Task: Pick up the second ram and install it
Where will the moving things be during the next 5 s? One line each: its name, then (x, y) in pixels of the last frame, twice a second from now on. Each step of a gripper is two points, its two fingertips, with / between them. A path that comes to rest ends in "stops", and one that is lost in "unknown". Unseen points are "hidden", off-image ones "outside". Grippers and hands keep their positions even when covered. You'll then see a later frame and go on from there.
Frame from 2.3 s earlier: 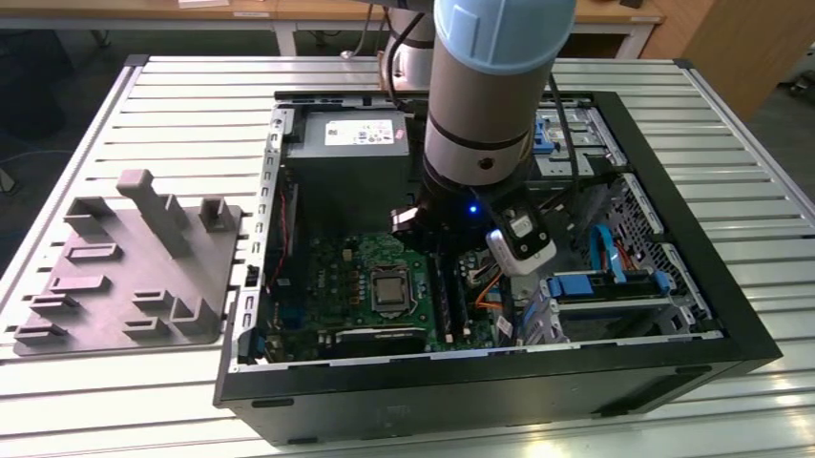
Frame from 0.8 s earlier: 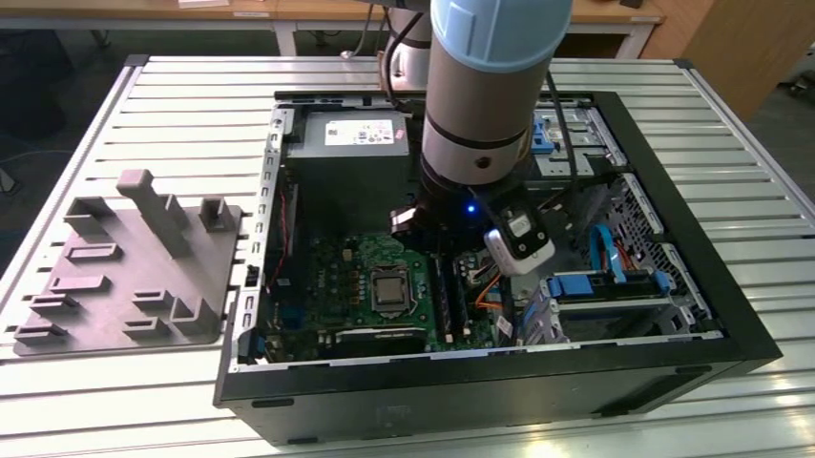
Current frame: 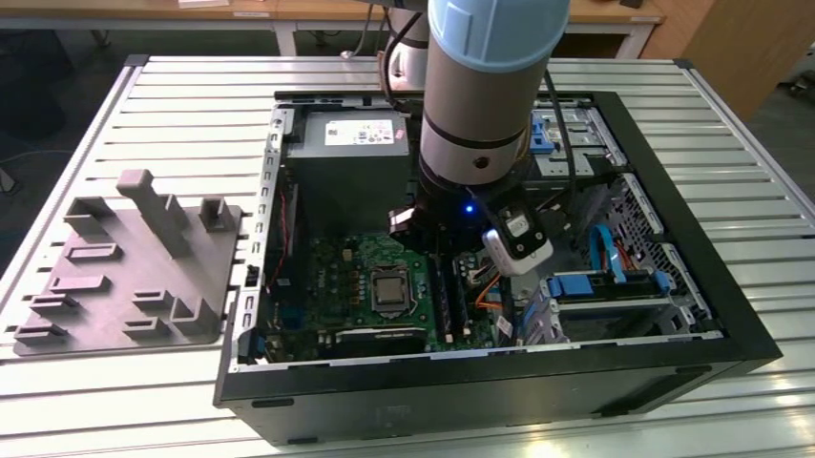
gripper: (448, 270)/(448, 270) (448, 270)/(448, 270) (448, 270)/(448, 270) (447, 266)/(447, 266) (446, 260)/(446, 260) (445, 256)/(445, 256) (444, 250)/(444, 250) (443, 246)/(443, 246) stops

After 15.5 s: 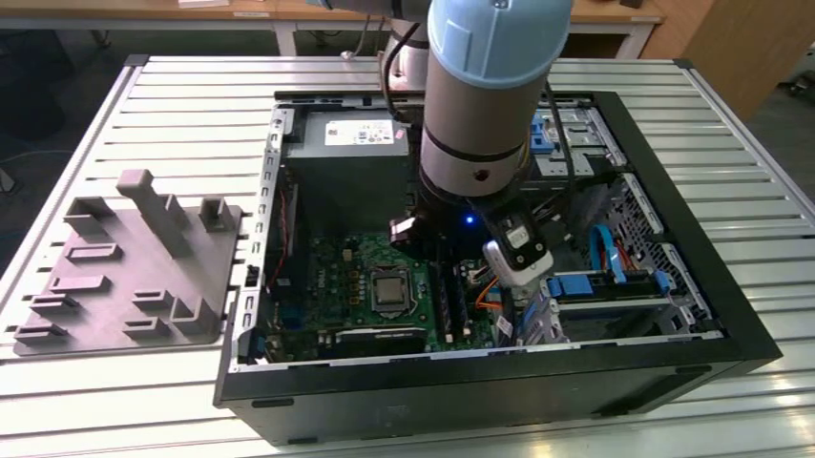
gripper: (448, 277)/(448, 277) (450, 283)/(449, 283) (450, 288)/(450, 288) (451, 292)/(451, 292) (451, 294)/(451, 294) (452, 296)/(451, 296) (452, 298)/(452, 298) stops

